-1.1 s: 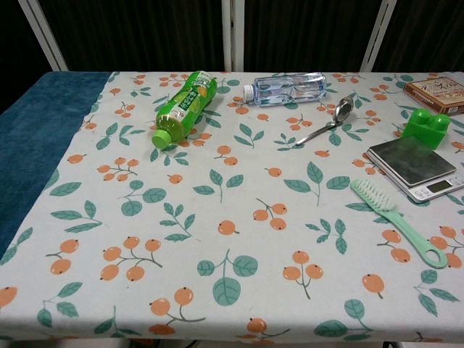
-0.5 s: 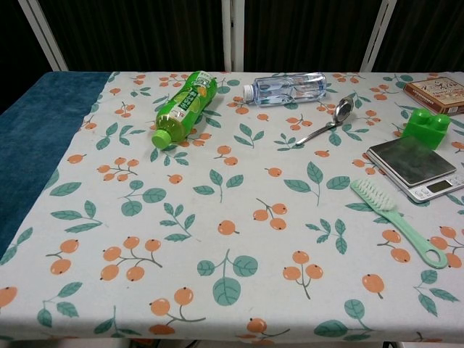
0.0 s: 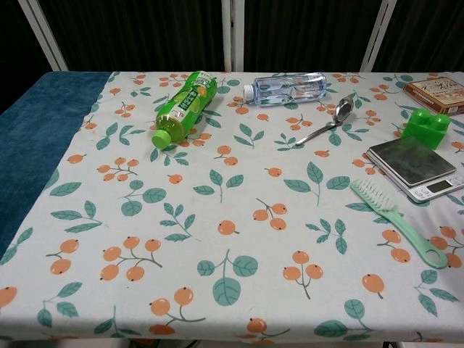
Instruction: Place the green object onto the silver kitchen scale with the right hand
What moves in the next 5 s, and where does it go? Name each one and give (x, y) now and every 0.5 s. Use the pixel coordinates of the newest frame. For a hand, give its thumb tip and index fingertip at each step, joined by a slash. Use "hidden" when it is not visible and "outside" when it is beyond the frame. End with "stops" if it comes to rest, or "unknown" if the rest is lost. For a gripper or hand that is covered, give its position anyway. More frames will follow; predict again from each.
right robot hand: outside (463, 231)/(425, 191) (463, 233)/(415, 196) (463, 239)/(411, 194) (463, 232)/(412, 187) (463, 192)/(423, 151) (463, 128)/(442, 86) (455, 128)/(418, 88) (446, 143)/(407, 103) (438, 146)/(404, 108) (436, 145)/(405, 118)

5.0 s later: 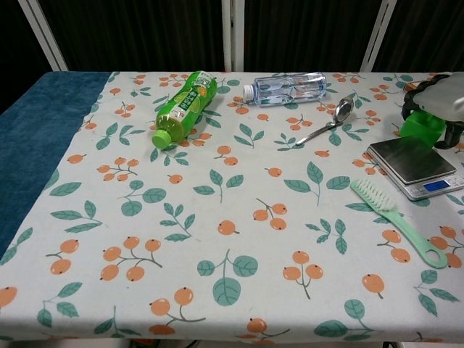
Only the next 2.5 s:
green toy block: (423, 128) (427, 97) (424, 144) (420, 150) stops
right robot hand: (436, 145)/(405, 119) (439, 117)/(405, 88) (441, 161)/(402, 132) (439, 165)/(398, 138) (441, 175)/(387, 122) outside

